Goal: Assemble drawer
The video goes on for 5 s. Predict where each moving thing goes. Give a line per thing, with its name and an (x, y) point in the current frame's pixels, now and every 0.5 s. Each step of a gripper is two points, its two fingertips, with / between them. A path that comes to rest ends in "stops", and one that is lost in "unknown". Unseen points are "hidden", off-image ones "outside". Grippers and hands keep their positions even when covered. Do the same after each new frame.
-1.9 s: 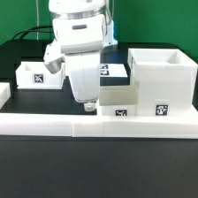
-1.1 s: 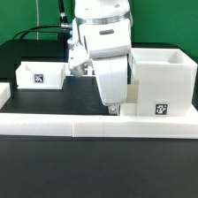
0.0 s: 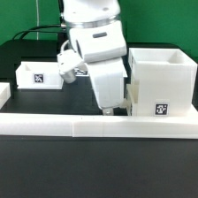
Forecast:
gripper: (108, 114)/(101, 97) (68, 91)/(67, 79) (54, 79)/(57, 71) (50, 80)/(61, 71) (41, 67)/(63, 63) (40, 67)/(67, 63) (48, 65)/(75, 62) (48, 66)/(74, 63) (48, 68)/(74, 65) (53, 76)/(78, 74) (53, 78)/(76, 75)

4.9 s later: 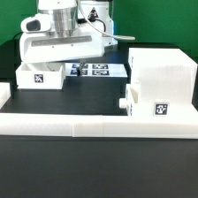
white drawer tray with knob: (41, 75) (43, 76) (45, 76) (57, 72) (69, 68) (78, 71) (85, 75) (94, 77) (102, 78) (100, 77) (100, 78)
gripper: (52, 78)/(77, 75) (60, 77)/(69, 76) (63, 76)/(65, 76) (69, 72)/(71, 72) (86, 65)/(88, 65) (91, 66)/(93, 65) (90, 71)/(91, 70) (88, 73)/(88, 72) (87, 75)/(87, 74) (90, 74)/(90, 73) (90, 74)/(90, 74)

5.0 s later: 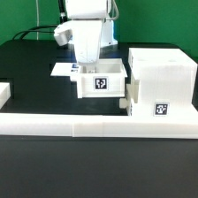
white drawer tray with knob: (100, 78) (102, 79) (105, 80) (107, 82) (108, 83) (110, 84) (111, 85) (113, 85) (115, 85) (116, 85) (114, 85)
gripper: (90, 74)/(90, 74) (90, 77)/(90, 76) (93, 78)/(93, 77) (95, 79)/(95, 78) (97, 81)/(97, 80) (97, 81)/(97, 80) (98, 82)/(98, 81) (100, 82)/(100, 81) (104, 82)/(104, 81) stops

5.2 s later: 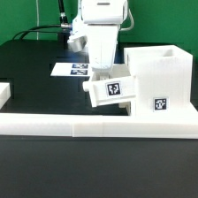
white drawer tray with knob: (148, 101) (149, 105) (149, 105) (148, 105) (148, 105) (148, 105) (148, 105) (150, 105) stops
white drawer tray with knob: (112, 84) (114, 87) (115, 86) (115, 85) (115, 85) (115, 85) (115, 85) (121, 84) (125, 83) (141, 84) (152, 84)
white drawer housing box: (159, 81) (162, 84) (162, 84) (161, 84) (161, 84) (161, 84) (161, 84) (163, 85) stops
gripper: (104, 83)/(104, 82) (103, 83)/(103, 82) (102, 85)/(102, 80) (108, 83)/(107, 72) (88, 63)/(85, 53) (74, 65)/(72, 54) (71, 84)/(69, 70) (86, 87)/(84, 73) (88, 88)/(85, 74) (101, 90)/(98, 76) (116, 88)/(112, 73)

